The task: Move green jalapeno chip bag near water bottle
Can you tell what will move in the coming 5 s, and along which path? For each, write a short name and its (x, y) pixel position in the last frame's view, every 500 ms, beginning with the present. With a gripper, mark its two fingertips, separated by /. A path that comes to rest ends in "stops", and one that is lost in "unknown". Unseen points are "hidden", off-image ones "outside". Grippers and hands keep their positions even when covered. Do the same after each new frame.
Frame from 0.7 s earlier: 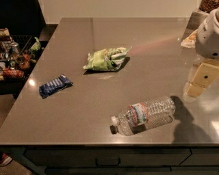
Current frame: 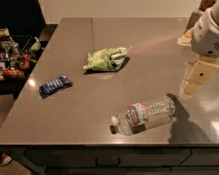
green jalapeno chip bag: (107, 60) (107, 60) (107, 60) (107, 60) (107, 60) (106, 60) (108, 60) (112, 60) (116, 60) (122, 67) (127, 75)
robot gripper: (185, 96)/(178, 42) (166, 88)/(162, 41) (147, 80)/(146, 39) (131, 73)/(133, 39) (120, 73)/(125, 43) (115, 70)/(119, 46) (115, 67)/(119, 49) (119, 63)/(121, 50) (123, 59)/(123, 52) (132, 65)/(131, 57) (139, 71)/(137, 62)

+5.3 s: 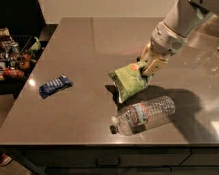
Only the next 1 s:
green jalapeno chip bag: (131, 80) (132, 83) (133, 86)
robot gripper: (143, 75)/(141, 66) (144, 78)/(141, 69) (145, 82)/(142, 71)

